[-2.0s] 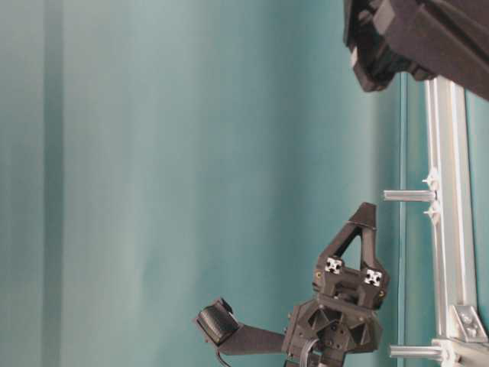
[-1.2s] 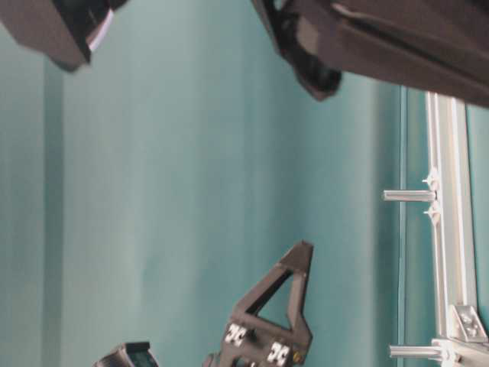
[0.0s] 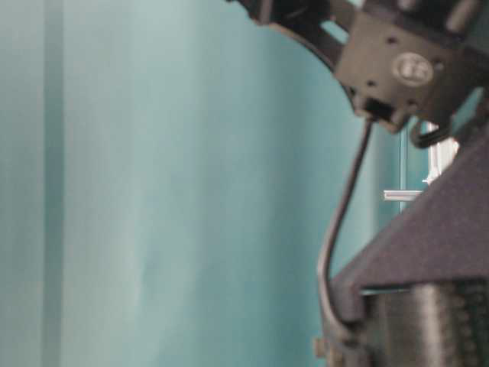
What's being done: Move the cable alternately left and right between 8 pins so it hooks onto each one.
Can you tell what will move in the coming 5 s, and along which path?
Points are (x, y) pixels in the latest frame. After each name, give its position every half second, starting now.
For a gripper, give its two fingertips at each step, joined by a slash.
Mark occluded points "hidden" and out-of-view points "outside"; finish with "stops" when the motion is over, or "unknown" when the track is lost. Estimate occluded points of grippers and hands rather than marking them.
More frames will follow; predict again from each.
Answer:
robot's right gripper: outside outside outside outside outside/(482, 76) outside outside outside outside outside outside

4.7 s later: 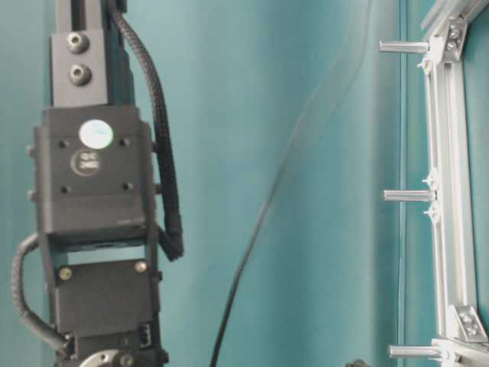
white flat cable: hidden hidden hidden (464, 321) (475, 362) hidden hidden (400, 353) (404, 336) (406, 322) (420, 299)
robot's right gripper: outside outside (481, 328)/(474, 305) (445, 330)/(440, 313) outside outside outside (370, 356)/(365, 341) (375, 326)/(370, 311) (390, 297)/(387, 280) (410, 262)/(408, 244)

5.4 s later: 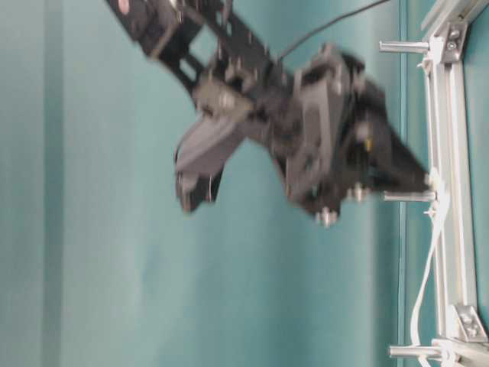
white flat cable: (426, 272) (410, 238) (397, 209) (397, 205) (415, 199) (425, 196) (425, 195) (426, 194) (423, 192) stops
robot's right gripper: (423, 187)/(420, 171) (394, 81)/(389, 69) (339, 54)/(329, 45) (340, 36)/(329, 29) (374, 37)/(363, 31) (388, 35)/(381, 26) (402, 34)/(401, 20) (411, 15)/(414, 1) (430, 7)/outside (423, 8)/outside (431, 23)/outside

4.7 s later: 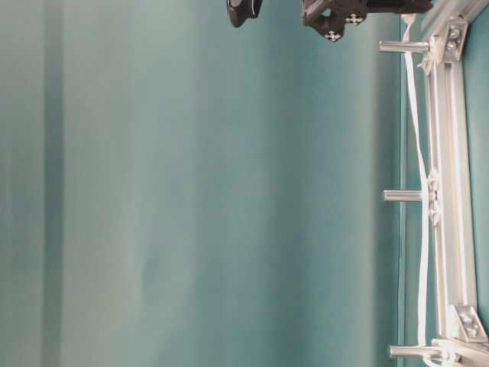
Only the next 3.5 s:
robot's right gripper: (430, 8)/outside (430, 22)/outside (344, 38)/outside (328, 2)/outside outside outside outside outside

